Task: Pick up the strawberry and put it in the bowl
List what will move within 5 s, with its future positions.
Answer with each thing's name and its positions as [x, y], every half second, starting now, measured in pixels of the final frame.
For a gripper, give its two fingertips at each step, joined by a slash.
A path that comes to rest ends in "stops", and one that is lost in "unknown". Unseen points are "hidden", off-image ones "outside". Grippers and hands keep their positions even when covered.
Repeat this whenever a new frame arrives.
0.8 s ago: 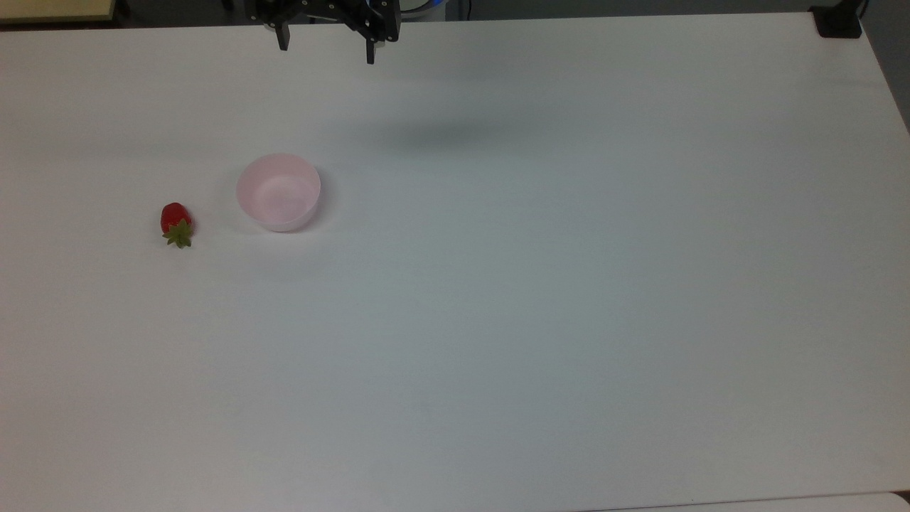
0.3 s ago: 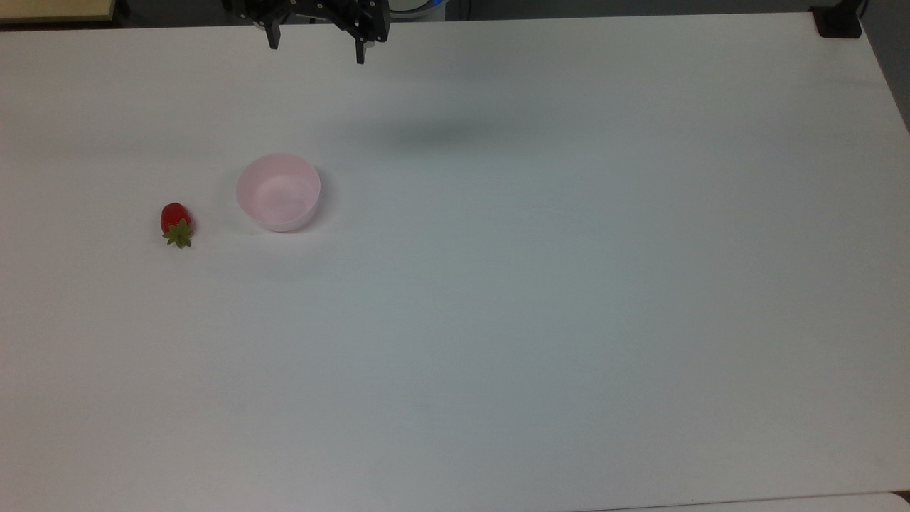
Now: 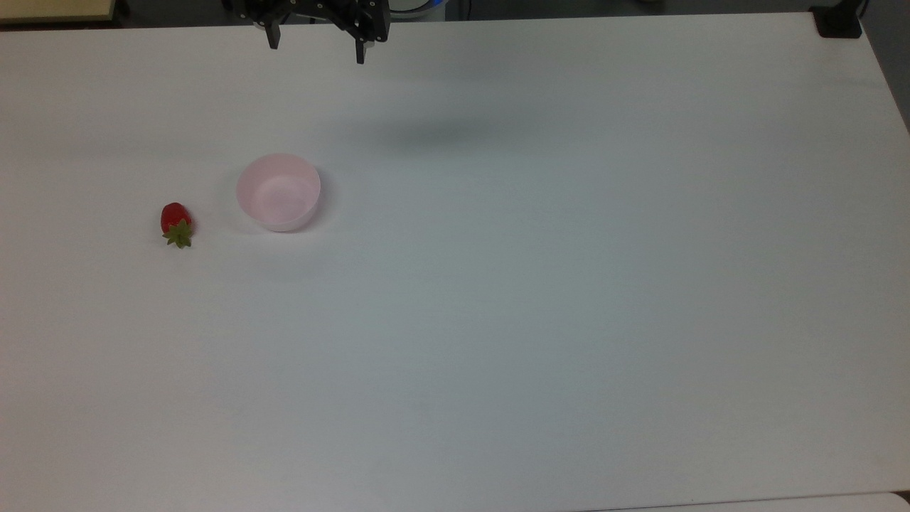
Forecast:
red strawberry: [176, 225] [176, 225] [176, 225] [176, 225] [176, 225] [176, 225] [176, 225] [176, 225] [174, 225] [166, 221] [210, 194]
gripper: [280, 47]/[357, 62] [279, 47]/[356, 62] [262, 51]/[340, 65] [194, 69]/[272, 77] [122, 106]/[195, 109] [112, 161]/[180, 159] [137, 218]/[193, 215] [156, 229]/[196, 227] [164, 232]/[197, 230] [153, 228]/[184, 226] [175, 206]/[208, 203]

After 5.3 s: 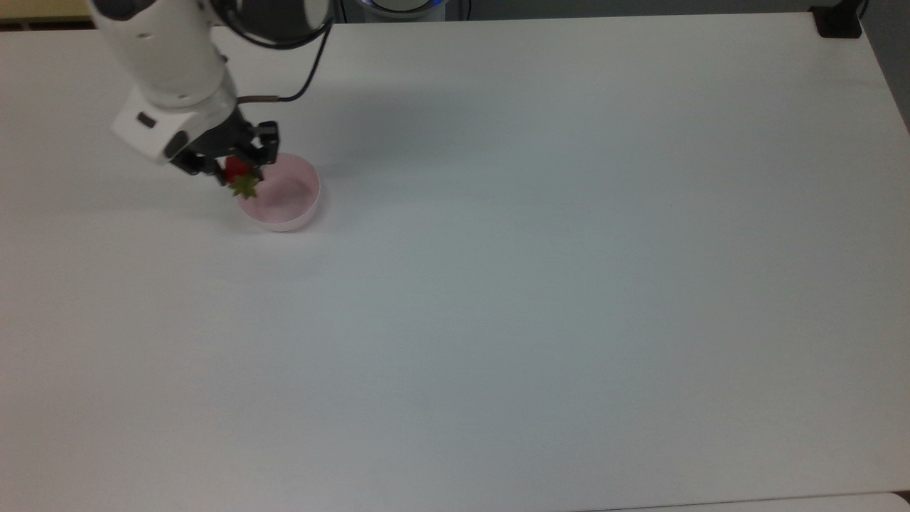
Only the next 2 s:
red strawberry: [242, 175] [287, 177] [282, 195] stops
gripper: [227, 185]/[259, 181] [274, 187]/[304, 185] [249, 198]/[295, 197] [251, 134]/[324, 136] [279, 31]/[359, 41]

